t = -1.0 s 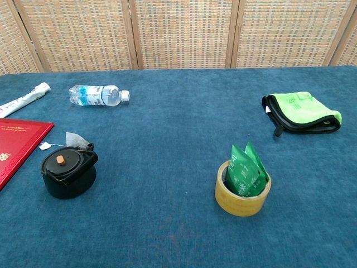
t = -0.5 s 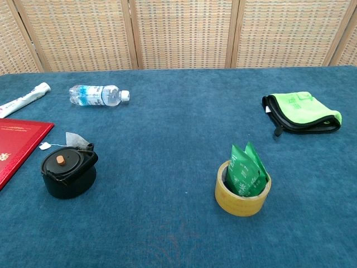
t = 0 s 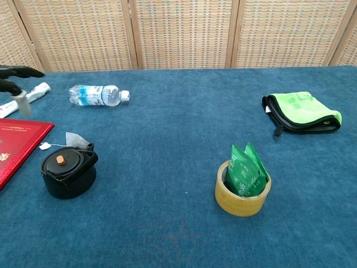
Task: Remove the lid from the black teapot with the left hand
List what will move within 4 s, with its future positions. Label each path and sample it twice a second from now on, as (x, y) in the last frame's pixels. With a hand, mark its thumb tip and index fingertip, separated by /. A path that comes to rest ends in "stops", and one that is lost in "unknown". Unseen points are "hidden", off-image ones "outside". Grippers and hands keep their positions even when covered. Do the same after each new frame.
black teapot lid with wooden knob: (62, 162) (62, 162) (62, 162) (62, 162) (62, 163) (59, 155) (45, 144) (22, 167) (27, 175)
left robot hand: (0, 134)/(27, 115) (35, 150)/(54, 133) (39, 163)/(55, 150) (48, 164)/(61, 154) (53, 165)/(63, 157) (52, 156)/(59, 150) (37, 144)/(44, 137) (15, 156)/(19, 149) (19, 102)/(11, 95)

